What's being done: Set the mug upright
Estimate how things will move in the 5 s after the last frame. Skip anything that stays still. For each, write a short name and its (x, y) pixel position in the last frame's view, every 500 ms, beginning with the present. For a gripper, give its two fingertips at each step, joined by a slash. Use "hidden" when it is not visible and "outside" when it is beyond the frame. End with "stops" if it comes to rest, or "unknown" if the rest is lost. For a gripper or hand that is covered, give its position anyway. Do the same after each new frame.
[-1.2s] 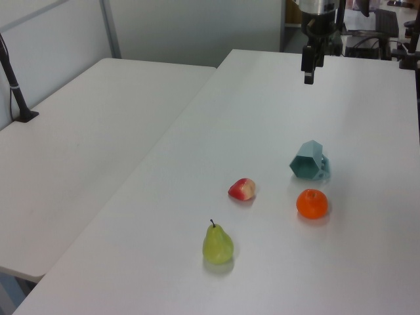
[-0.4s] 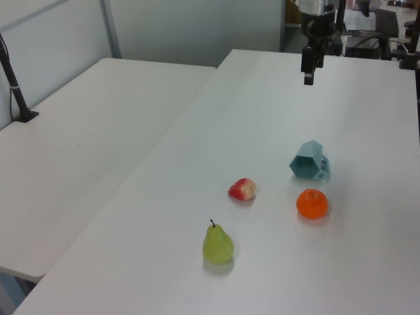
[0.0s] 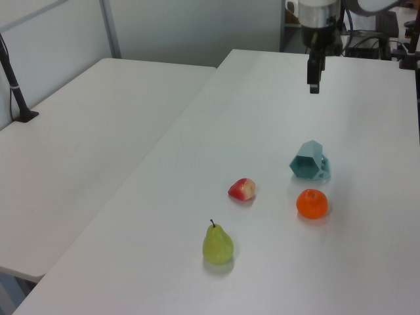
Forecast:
teal hexagonal mug: (310, 161) (310, 161) (310, 161) (310, 161) (310, 161) (311, 158) (307, 150) (299, 140) (286, 147) (287, 150) (285, 152)
gripper: (326, 73)/(320, 93) (331, 89)/(327, 117) (328, 114)/(321, 145) (323, 136)/(315, 166) (321, 143)/(315, 168) (322, 146)/(320, 154) (320, 136)/(319, 139) (309, 135)/(308, 138) (292, 145)/(292, 147) (291, 149)/(291, 151) (289, 148)/(289, 155)

